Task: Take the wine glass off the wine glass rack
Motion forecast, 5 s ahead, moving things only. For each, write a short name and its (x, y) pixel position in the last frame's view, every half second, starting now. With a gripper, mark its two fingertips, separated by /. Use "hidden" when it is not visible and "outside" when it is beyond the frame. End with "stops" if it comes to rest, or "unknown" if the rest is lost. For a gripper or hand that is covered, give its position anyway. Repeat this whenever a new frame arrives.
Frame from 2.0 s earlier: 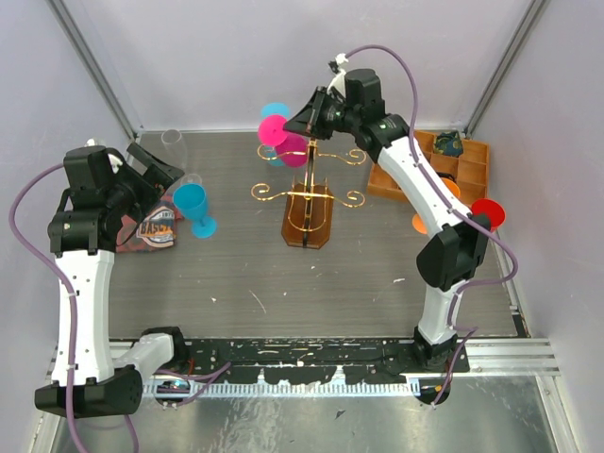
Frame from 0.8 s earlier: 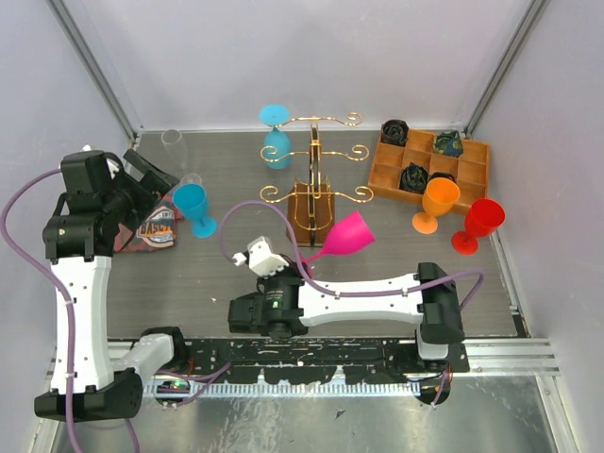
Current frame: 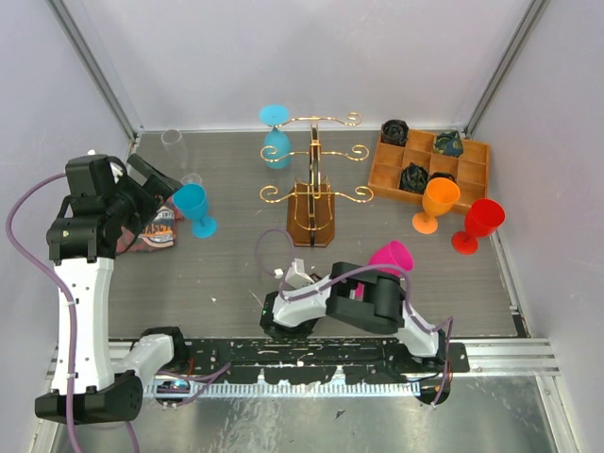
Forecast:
pink wine glass: (385, 266) (364, 268) (358, 271) stops
light blue wine glass: (276, 139) (276, 139) (276, 139) (276, 139) (276, 139) (276, 139) (276, 139) (269, 140) (261, 145) (277, 131) (274, 101)
robot's left gripper: (156, 211)/(178, 184) (156, 211)/(179, 184) (154, 212)/(177, 185) (161, 190)/(182, 167) (236, 111)/(252, 93) (247, 126)/(262, 110) (260, 122)/(266, 114) (264, 111)/(264, 111) (258, 116)/(258, 116) (270, 103)/(270, 103) (270, 77)/(270, 77)
robot's right gripper: (348, 283)/(348, 283) (345, 290)/(347, 289) (316, 298)/(322, 290) (222, 278)/(242, 266) (320, 206)/(339, 200) (357, 201)/(373, 198) (372, 202)/(386, 200) (374, 204)/(388, 202) stops

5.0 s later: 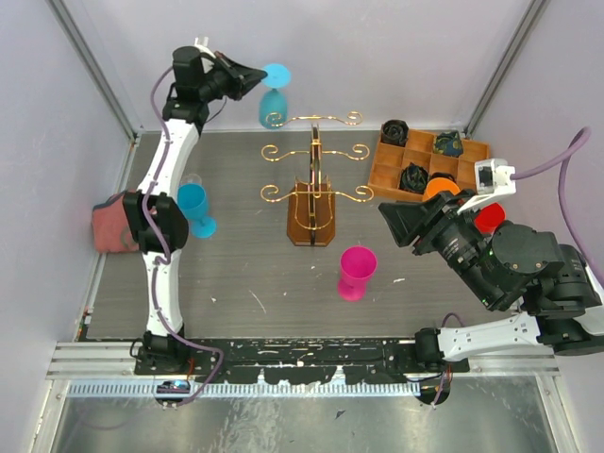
light blue wine glass: (274, 98) (206, 116) (200, 99) (176, 102) (200, 165) (214, 193) (221, 200) (225, 204) (222, 206) (222, 205) (214, 201)
robot's left gripper: (264, 74)/(264, 74) (218, 90)/(218, 90) (224, 91)/(224, 91) (205, 87)/(205, 87) (246, 204)/(246, 204) (231, 223)/(231, 223) (240, 238)/(240, 238) (241, 240)/(241, 240) (238, 239)/(238, 239) (237, 240)/(237, 240) (230, 240)/(230, 240)
robot's right gripper: (377, 204)/(391, 202) (380, 203)/(395, 202) (377, 206)/(392, 205) (366, 211)/(385, 209) (311, 135)/(344, 139) (260, 126)/(277, 137) (221, 154)/(233, 163) (209, 170)/(225, 178) (208, 173)/(223, 180) (209, 178)/(224, 185) (220, 162)/(237, 171)

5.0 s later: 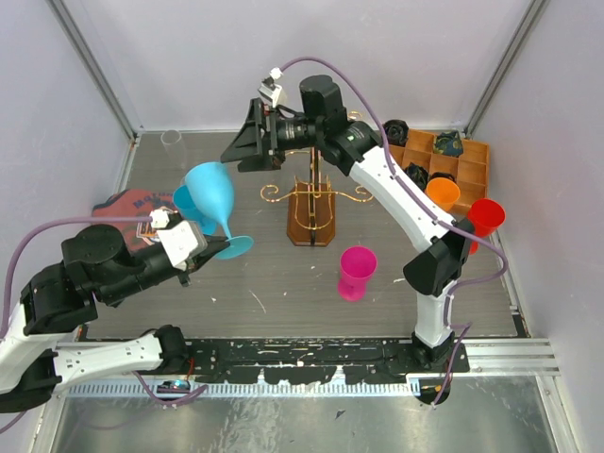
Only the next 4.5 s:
light blue wine glass: (214, 201) (211, 201) (215, 202) (226, 200) (232, 244) (236, 243) (238, 248) stops
robot's left gripper: (230, 240)/(230, 240) (228, 240)/(228, 240) (228, 240)/(228, 240) (198, 217)/(224, 258) (149, 202)/(186, 230) (132, 196)/(173, 218) (130, 197)/(171, 218) (128, 199)/(169, 221) (136, 197)/(179, 214) (143, 159)/(194, 161)
robot's right gripper: (220, 162)/(237, 170) (205, 173)/(221, 183) (194, 185)/(210, 195) (206, 180)/(221, 187) (214, 237)/(239, 215) (214, 244)/(241, 229) (216, 239)/(246, 227) (217, 241)/(251, 228) (205, 241)/(244, 226) (255, 132)/(304, 120)

